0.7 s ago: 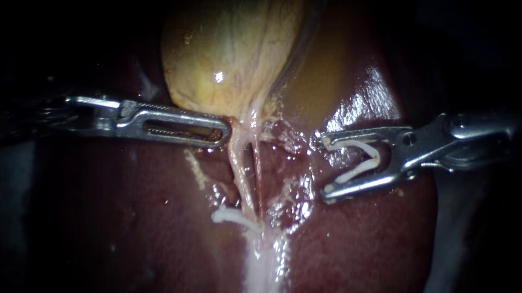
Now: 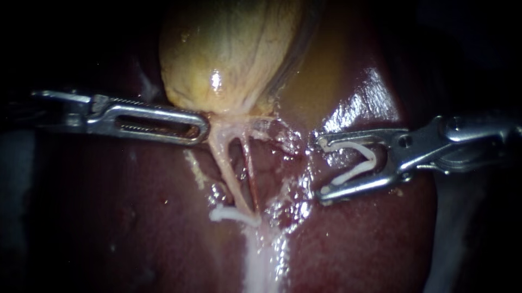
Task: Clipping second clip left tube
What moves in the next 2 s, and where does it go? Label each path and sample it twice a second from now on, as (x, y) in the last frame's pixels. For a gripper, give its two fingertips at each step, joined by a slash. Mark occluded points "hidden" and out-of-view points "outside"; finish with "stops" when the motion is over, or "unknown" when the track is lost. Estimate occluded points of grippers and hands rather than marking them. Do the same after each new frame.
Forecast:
white surgical clip: (348, 164) (318, 171) (287, 177) (259, 187) (241, 199)
right gripper: (316, 142)/(319, 198) (288, 149)/(287, 203) (259, 156)/(255, 209) (235, 167)/(228, 220) (216, 179)/(209, 229)

